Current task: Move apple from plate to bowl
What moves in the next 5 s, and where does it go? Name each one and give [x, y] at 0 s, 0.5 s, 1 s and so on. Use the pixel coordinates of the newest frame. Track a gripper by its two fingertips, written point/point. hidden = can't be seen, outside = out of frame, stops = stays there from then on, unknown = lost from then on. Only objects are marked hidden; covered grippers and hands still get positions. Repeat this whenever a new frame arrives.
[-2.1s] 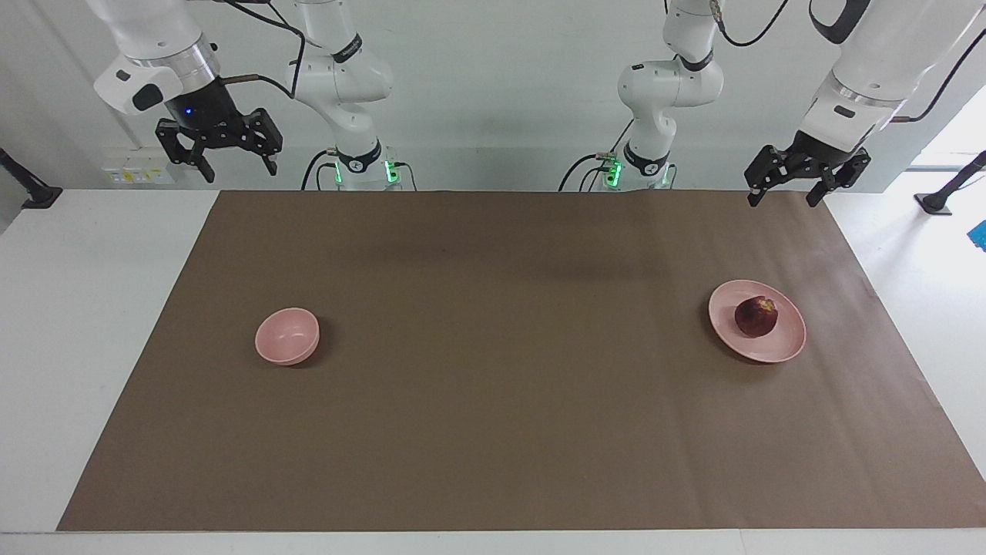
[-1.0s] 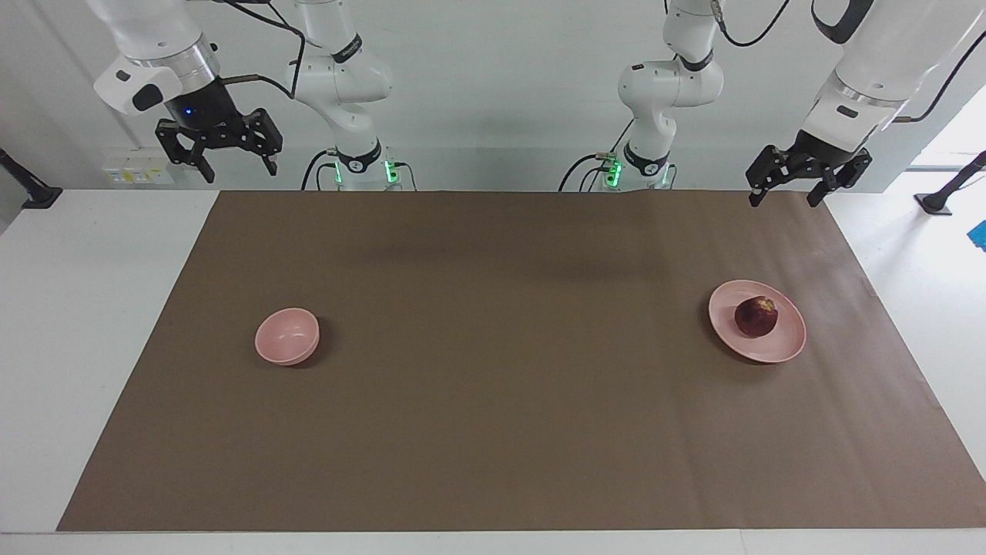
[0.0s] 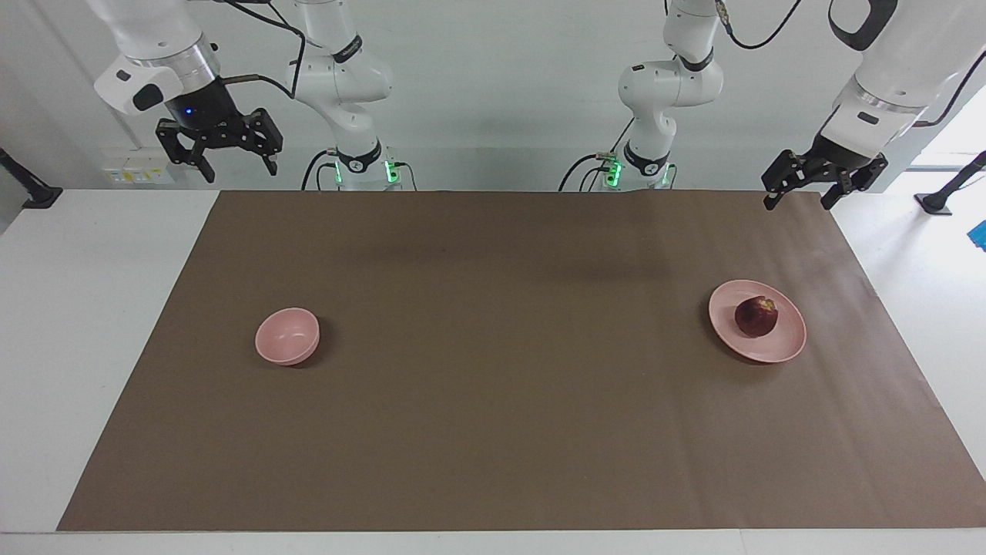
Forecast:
dark red apple: [755, 316] [755, 316] [755, 316] [755, 316] [755, 316] [756, 316] [758, 318] [734, 314] [674, 296] [599, 269] [548, 242]
robot's left gripper: [771, 206]/[825, 205] [784, 236]/[836, 235] [784, 280]/[832, 279] [756, 314]/[799, 312] [740, 326]/[781, 325] [743, 328]/[776, 326] [748, 334]/[776, 327] [722, 328]/[752, 322] [659, 304]/[683, 296] [590, 282]/[611, 275] [535, 255]/[551, 245]
robot's right gripper: [213, 177]/[271, 171] [214, 177]/[271, 171] [192, 170]/[251, 170] [206, 174]/[263, 177] [225, 187]/[280, 187] [237, 200]/[290, 198] [269, 209]/[318, 203] [330, 245]/[374, 237] [414, 273]/[451, 263] [455, 273]/[483, 261] [477, 266]/[497, 251]

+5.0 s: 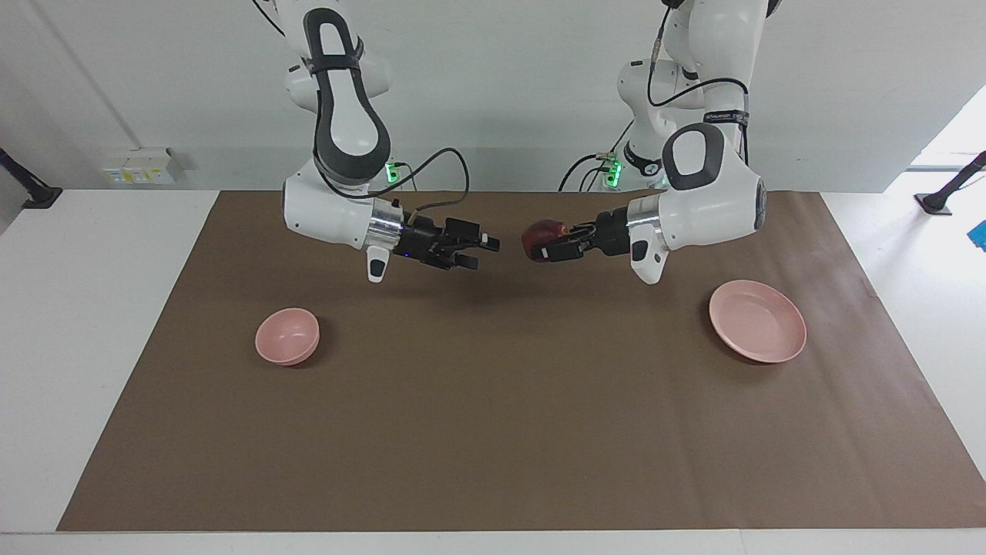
dark red apple: [544, 240] [518, 242] [485, 242] [467, 239] stops
robot's left gripper: [533, 254]/[549, 243] [515, 266]/[522, 242] [475, 264]/[480, 237] [459, 260]/[464, 233] stops
robot's right gripper: [477, 264]/[497, 248] [459, 247]/[470, 221] [463, 259]/[475, 231] stops

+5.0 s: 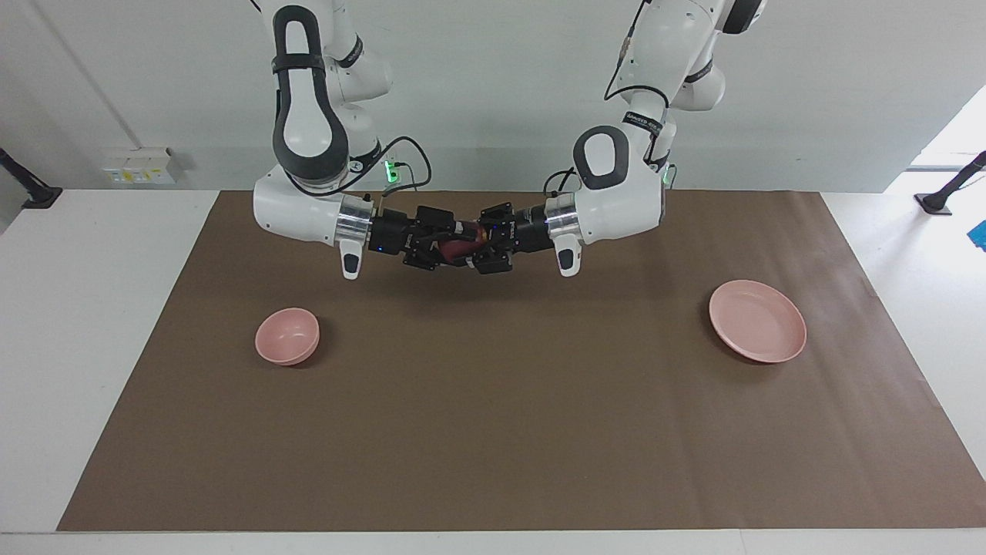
dark red apple: [462, 242] [463, 244] [462, 244] [461, 247] [436, 257] [386, 276] [334, 289] [278, 312] [267, 324] [280, 325] [282, 325]
robot's left gripper: [454, 261]/[458, 235] [457, 266]/[462, 231] [483, 279]/[486, 244] [570, 308]/[577, 276] [635, 309]/[649, 281] [712, 277]/[745, 265] [761, 254]/[812, 252] [764, 253]/[815, 251] [753, 230]/[806, 229] [766, 199]/[821, 198] [772, 196]/[829, 199]
robot's right gripper: [463, 260]/[475, 236] [462, 260]/[475, 237] [460, 263]/[473, 240] [455, 264]/[470, 242] [443, 269]/[459, 249] [355, 296]/[378, 281] [286, 308]/[319, 295] [234, 334]/[281, 323] [250, 337]/[295, 329] [256, 337]/[300, 328] [259, 337]/[302, 328]

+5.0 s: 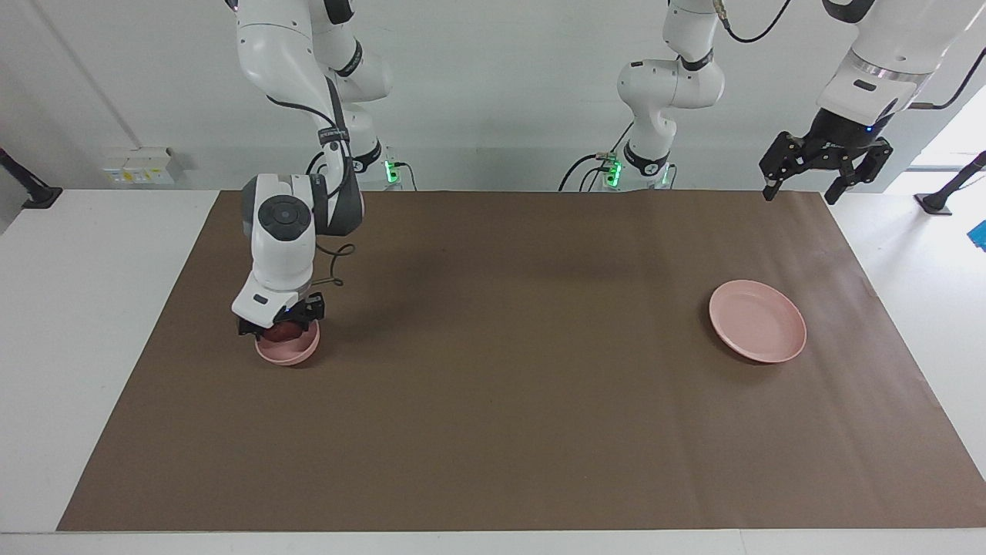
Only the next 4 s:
robot's right gripper: [259, 337]/[302, 328] [261, 338]/[303, 329] [257, 338]/[302, 329] [254, 339]/[301, 330] [252, 311]/[304, 307] [236, 240]/[290, 241] [216, 181]/[272, 183] [215, 182]/[271, 184] [213, 166]/[269, 167]

